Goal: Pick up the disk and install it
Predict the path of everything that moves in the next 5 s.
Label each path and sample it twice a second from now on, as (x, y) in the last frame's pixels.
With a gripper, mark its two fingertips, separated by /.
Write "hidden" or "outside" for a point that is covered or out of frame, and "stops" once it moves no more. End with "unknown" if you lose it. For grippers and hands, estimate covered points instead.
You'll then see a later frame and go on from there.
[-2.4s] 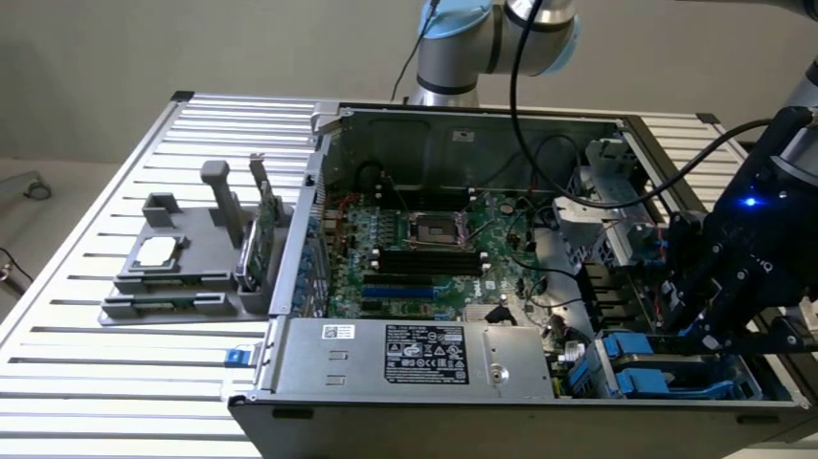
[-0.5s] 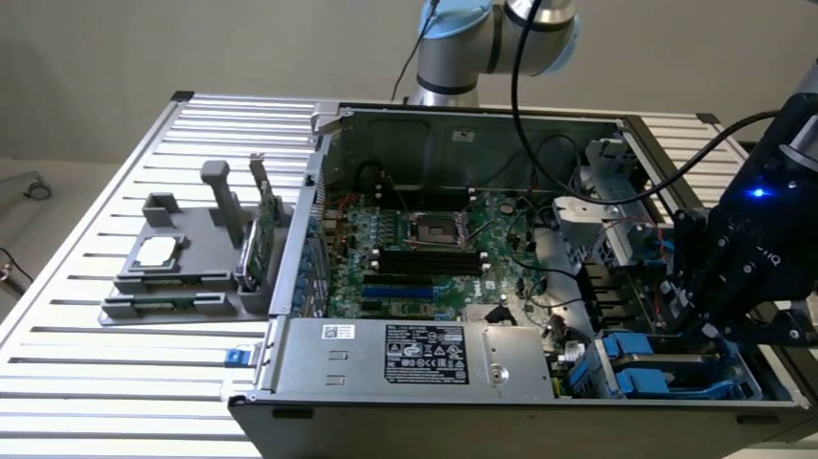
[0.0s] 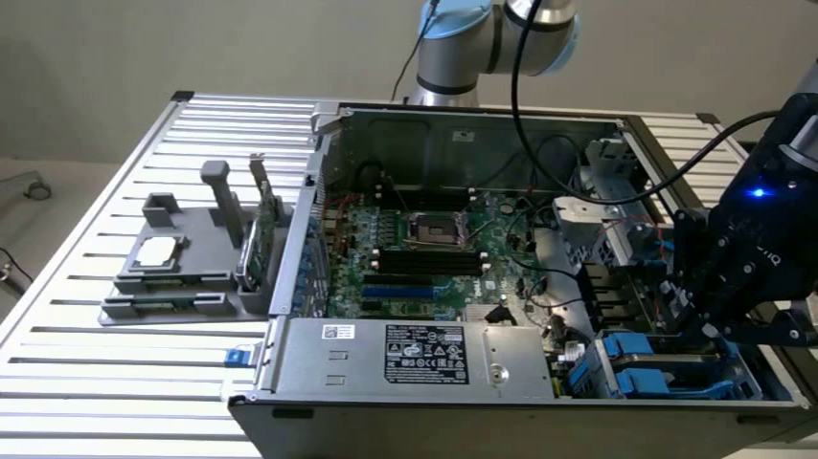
gripper: (690, 337)/(685, 330) (690, 338)/(685, 331) (689, 340)/(684, 333) (688, 341)/(683, 334) (687, 343)/(682, 336) (687, 344)/(682, 337) (686, 344)/(681, 336) (694, 352)/(675, 327) (706, 359)/(672, 313) (717, 359)/(674, 303) (718, 348)/(682, 303)

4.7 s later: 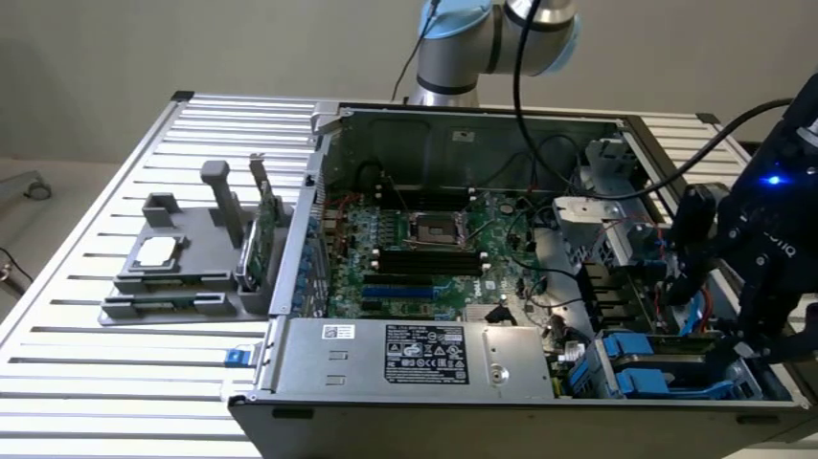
gripper: (720, 357)/(676, 300) (718, 343)/(686, 303) (706, 330)/(692, 313) (704, 328)/(690, 310) (689, 328)/(676, 311) (670, 328)/(658, 311) (669, 328)/(656, 311) (669, 328)/(656, 311) (668, 328)/(656, 310) (657, 321)/(645, 304) (641, 304)/(630, 288)

